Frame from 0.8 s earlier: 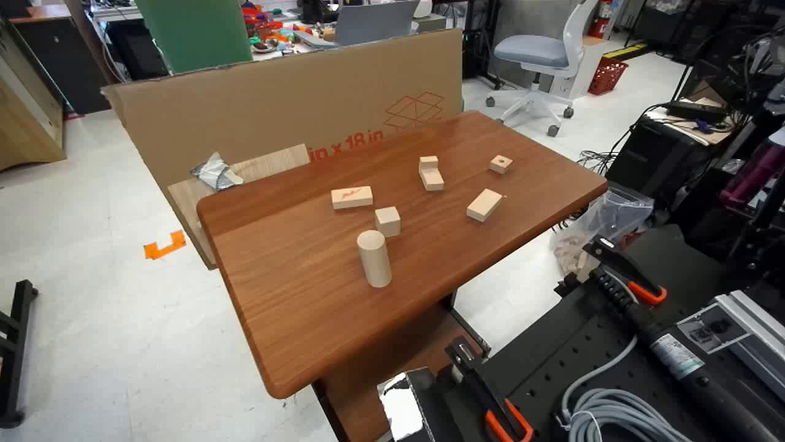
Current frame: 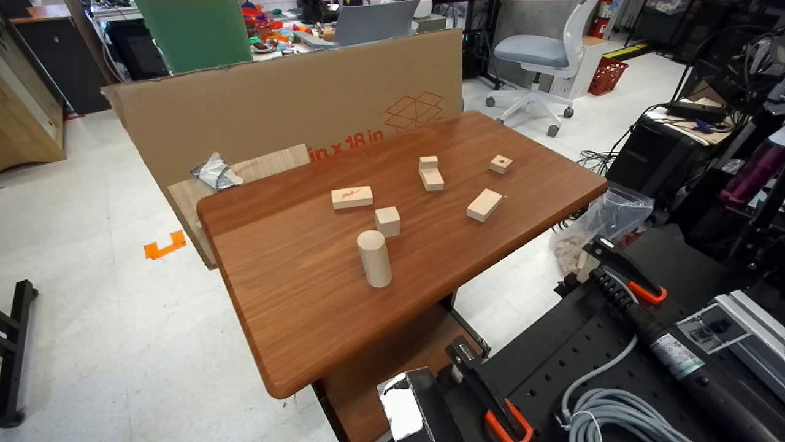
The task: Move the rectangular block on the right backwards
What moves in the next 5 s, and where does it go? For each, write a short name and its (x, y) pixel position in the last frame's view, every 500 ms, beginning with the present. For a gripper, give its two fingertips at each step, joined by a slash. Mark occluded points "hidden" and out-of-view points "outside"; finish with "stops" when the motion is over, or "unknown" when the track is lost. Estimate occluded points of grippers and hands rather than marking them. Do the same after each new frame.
rectangular wooden block: (485, 205) (485, 205) (485, 205) (485, 205) (485, 205) (485, 205) (485, 205) (486, 201) (483, 186) (479, 164) (476, 142)
gripper: outside outside (610, 18)/(578, 50) (552, 106)/(533, 136) (521, 157)/(501, 183) (500, 181)/(476, 206) (493, 191)/(469, 217) (488, 192)/(471, 215) (486, 182)/(469, 202) (487, 134)/(464, 143) (492, 77)/(465, 81)

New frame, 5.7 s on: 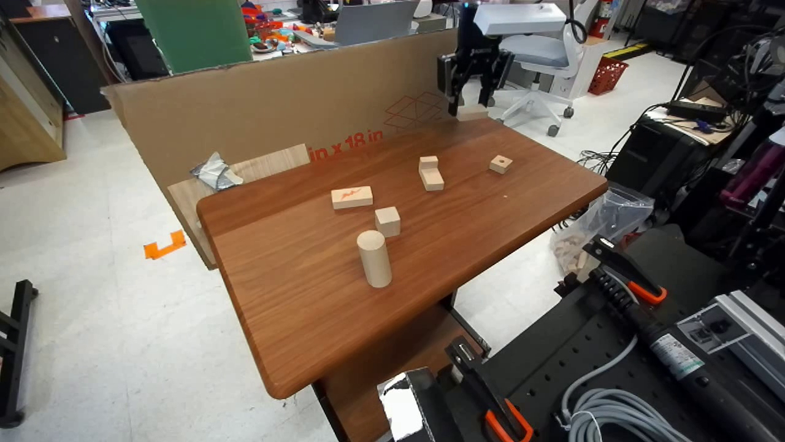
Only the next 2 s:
rectangular wooden block: (472, 112) (469, 122) (465, 132) stops
gripper: (481, 110)/(454, 115) (476, 130)/(451, 138) (477, 123)/(443, 135) (476, 100)/(442, 114) (506, 102)/(479, 122)

